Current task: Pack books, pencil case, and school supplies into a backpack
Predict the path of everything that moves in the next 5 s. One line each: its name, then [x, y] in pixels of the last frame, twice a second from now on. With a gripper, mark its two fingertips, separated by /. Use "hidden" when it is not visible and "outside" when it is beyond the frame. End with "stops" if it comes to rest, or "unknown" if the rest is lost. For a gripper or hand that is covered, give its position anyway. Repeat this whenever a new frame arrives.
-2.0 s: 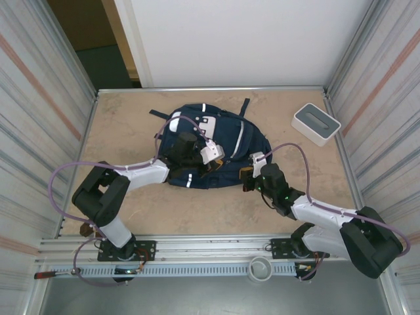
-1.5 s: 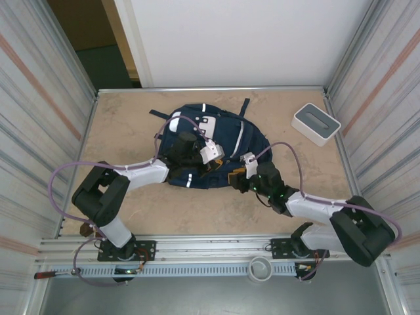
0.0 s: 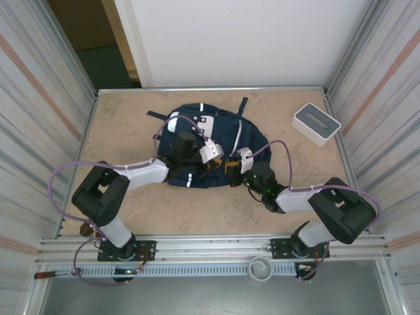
robot's left gripper: [222, 159]/[222, 159] [222, 159]/[222, 159] [222, 159]/[222, 160] [221, 159]/[222, 160] [221, 160]/[221, 160] [218, 158]/[220, 165] [215, 155]/[217, 167] [216, 157]/[216, 166] [221, 161]/[222, 163] [226, 162]/[226, 163] [226, 162]/[227, 162]
robot's right gripper: [247, 159]/[247, 159] [251, 160]/[256, 159] [243, 161]/[250, 159] [249, 160]/[252, 159] [256, 162]/[262, 161] [261, 164]/[266, 164] [277, 164]/[279, 164] [281, 162]/[284, 163] [274, 156]/[279, 157] [277, 155]/[285, 155] [264, 165]/[274, 161]

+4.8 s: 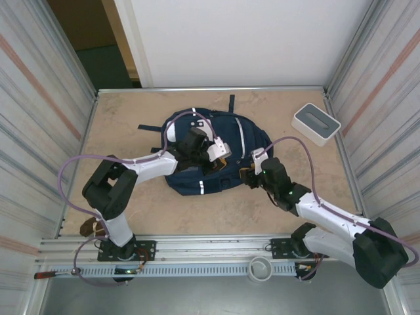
robot's left gripper: [226, 162]/[227, 162] [227, 162]/[227, 162] [226, 162]/[227, 162] [227, 161]/[228, 162] [227, 162]/[227, 162] [227, 162]/[227, 162] [226, 162]/[227, 163] [226, 162]/[226, 162] [225, 163]/[226, 164] [218, 162]/[219, 168] [232, 162]/[232, 171]
robot's right gripper: [267, 165]/[276, 163] [262, 166]/[270, 162] [262, 162]/[267, 160] [268, 161]/[270, 161] [277, 165]/[277, 165] [265, 166]/[273, 164] [265, 162]/[271, 160] [272, 162]/[273, 161] [275, 166]/[275, 166] [264, 169]/[265, 169] [259, 170]/[260, 170]

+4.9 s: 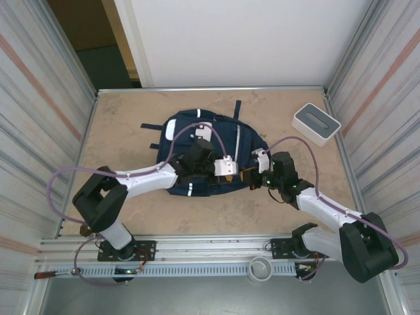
navy blue backpack: [208, 154] [208, 154] [209, 154] [208, 153] [206, 152] [201, 149] stops
robot's left gripper: [231, 164]/[232, 175] [232, 165]/[232, 167] [231, 164]/[231, 166] [230, 165]/[230, 166] [224, 164]/[224, 166] [218, 163]/[219, 165] [217, 164]/[217, 165] [217, 163]/[217, 165] [216, 162]/[217, 164] [220, 160]/[222, 172] [224, 165]/[225, 168]
robot's right gripper: [260, 170]/[260, 170] [263, 169]/[263, 169] [266, 167]/[266, 167] [267, 167]/[267, 167] [268, 165]/[268, 165] [260, 167]/[260, 167] [254, 167]/[256, 167] [255, 167]/[255, 167] [261, 164]/[261, 164] [257, 163]/[257, 163] [256, 166]/[256, 166]

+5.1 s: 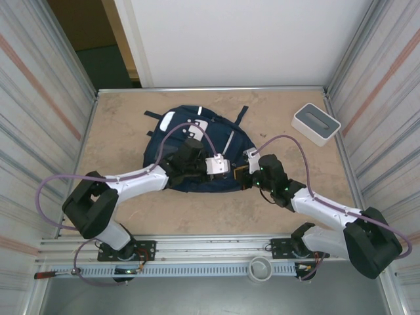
robot's left gripper: [224, 164]/[225, 167] [218, 165]/[218, 167] [214, 162]/[216, 172] [226, 160]/[229, 175] [227, 168]/[227, 169] [216, 167]/[216, 169] [209, 163]/[212, 174] [223, 158]/[227, 171] [225, 161]/[226, 163] [215, 162]/[215, 163] [207, 166]/[207, 167]
robot's right gripper: [258, 165]/[258, 165] [263, 161]/[263, 161] [264, 159]/[264, 159] [263, 160]/[263, 160] [264, 164]/[264, 164] [266, 161]/[266, 161] [264, 159]/[264, 159] [264, 159]/[264, 159] [264, 160]/[264, 160] [262, 159]/[262, 159] [261, 155]/[261, 155]

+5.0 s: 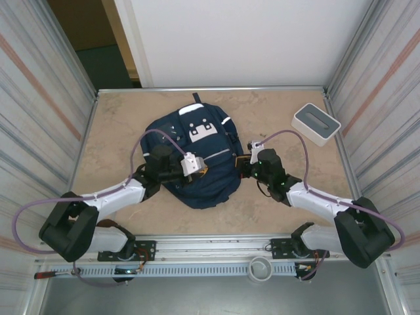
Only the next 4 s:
navy blue backpack: [194, 154] [194, 154] [194, 153] [194, 153] [194, 153] [202, 153] [212, 154] [217, 155] [217, 155]
robot's left gripper: [207, 166]/[207, 167] [208, 169]/[209, 169] [209, 169]/[209, 169] [209, 169]/[209, 169] [198, 146]/[208, 160] [170, 140]/[186, 146] [147, 140]/[168, 142] [135, 139]/[159, 141] [127, 146]/[151, 148]
robot's right gripper: [261, 156]/[261, 156] [258, 152]/[258, 152] [256, 151]/[256, 151] [259, 146]/[265, 145] [256, 139]/[268, 140] [256, 140]/[257, 140] [282, 154]/[290, 157] [311, 141]/[336, 151] [316, 162]/[339, 167]

